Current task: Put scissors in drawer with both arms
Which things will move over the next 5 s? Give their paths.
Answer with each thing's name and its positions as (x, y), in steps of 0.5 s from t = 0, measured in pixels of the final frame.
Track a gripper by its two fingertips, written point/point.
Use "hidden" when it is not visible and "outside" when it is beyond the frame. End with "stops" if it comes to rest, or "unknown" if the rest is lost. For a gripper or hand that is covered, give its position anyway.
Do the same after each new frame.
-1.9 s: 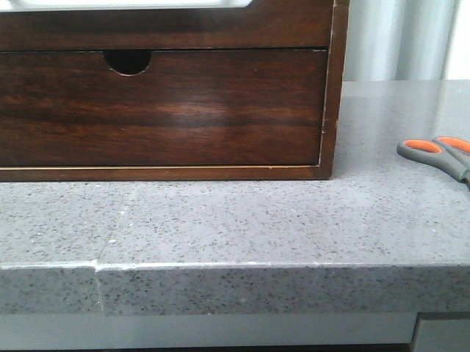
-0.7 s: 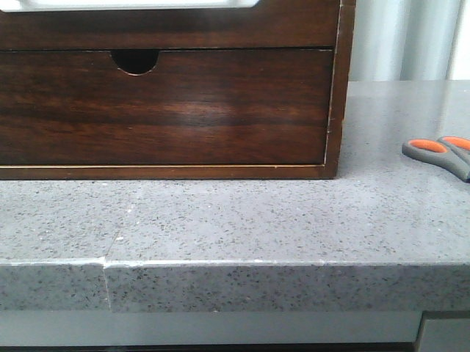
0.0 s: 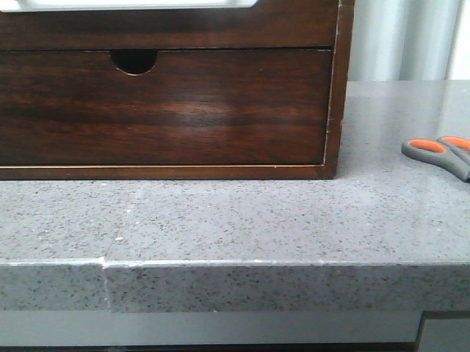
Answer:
scissors with grey and orange handles: (446, 155) (448, 155) (448, 155) (448, 155) (449, 155) (444, 156) (440, 157) (446, 155) (456, 151) (461, 149) (463, 148)
dark wooden drawer with white handle: (169, 25) (171, 24) (171, 24) (171, 24) (173, 23) (173, 23) (177, 24) (187, 31) (205, 35) (218, 33) (220, 33)

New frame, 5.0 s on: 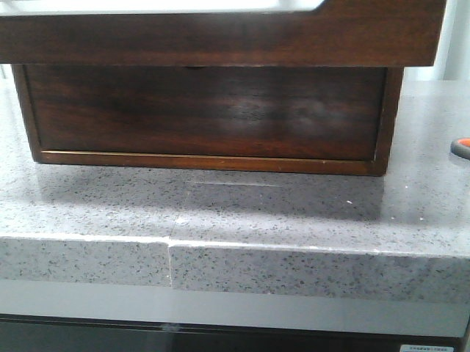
scissors with grey and orange handles: (463, 148) (463, 148) (463, 148) (463, 134) hidden hidden hidden hidden hidden hidden hidden
right gripper: outside (452, 75)/(467, 75) (456, 89)/(468, 89) (461, 78)/(469, 80) outside outside outside outside outside outside outside

